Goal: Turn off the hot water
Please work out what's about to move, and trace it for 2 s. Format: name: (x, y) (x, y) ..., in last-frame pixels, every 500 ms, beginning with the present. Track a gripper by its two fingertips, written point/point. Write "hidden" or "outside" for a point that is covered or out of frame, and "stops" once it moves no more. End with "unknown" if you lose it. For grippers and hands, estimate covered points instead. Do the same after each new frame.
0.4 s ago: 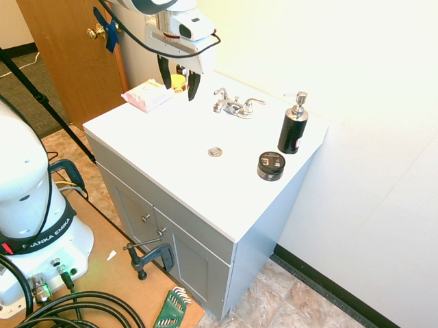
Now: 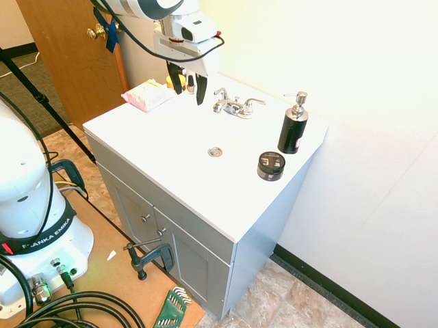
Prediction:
robot gripper: (179, 94)/(199, 105) (204, 90)/(220, 98) (209, 90)/(224, 98) (212, 90)/(227, 98) (216, 90)/(229, 98)

